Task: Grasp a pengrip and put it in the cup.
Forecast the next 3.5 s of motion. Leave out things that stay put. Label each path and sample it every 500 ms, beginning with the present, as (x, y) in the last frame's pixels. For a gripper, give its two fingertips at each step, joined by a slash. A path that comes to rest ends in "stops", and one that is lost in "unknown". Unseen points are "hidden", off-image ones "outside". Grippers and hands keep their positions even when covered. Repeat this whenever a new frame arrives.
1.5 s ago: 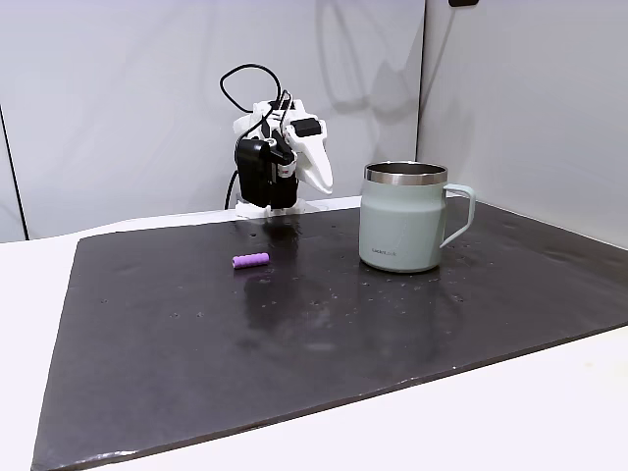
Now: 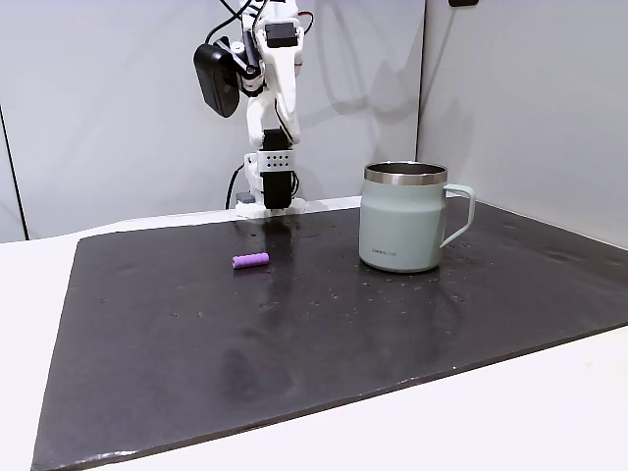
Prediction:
purple pen grip: (250, 260) (250, 260) (250, 260) (248, 261) (241, 251) (297, 198) (353, 145) (397, 103)
white robot gripper: (291, 117)/(296, 142) (242, 160)/(248, 165) (255, 228)/(254, 217) (248, 270)/(247, 258) (244, 257)/(243, 250) (301, 203)/(297, 197) (359, 149)/(351, 144) (404, 106)/(394, 101)

